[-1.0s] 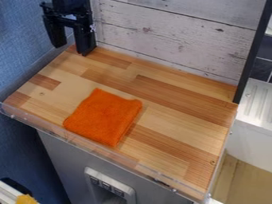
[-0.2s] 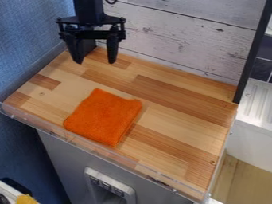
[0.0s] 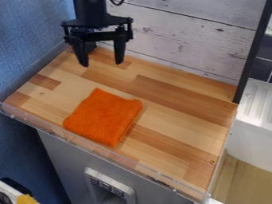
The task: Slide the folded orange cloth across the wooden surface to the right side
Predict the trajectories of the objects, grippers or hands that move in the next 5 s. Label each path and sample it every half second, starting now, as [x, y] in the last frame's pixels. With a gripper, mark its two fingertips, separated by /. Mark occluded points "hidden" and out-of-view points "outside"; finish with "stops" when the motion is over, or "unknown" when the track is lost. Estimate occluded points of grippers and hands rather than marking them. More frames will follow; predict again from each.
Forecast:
folded orange cloth: [103, 117] [103, 117] [103, 117] [103, 117] [103, 117] [103, 117] [104, 118] [113, 120] [142, 123] [167, 121] [181, 118]
black robot gripper: [85, 66]/[119, 64] [93, 71]/[126, 65] [96, 77]/[122, 72] [105, 86]/[112, 85] [101, 101]/[107, 100] [99, 113]/[104, 112] [104, 119]/[110, 118] [114, 126]/[120, 125] [142, 130]/[148, 130] [165, 127]/[171, 128] [178, 124]/[184, 125]

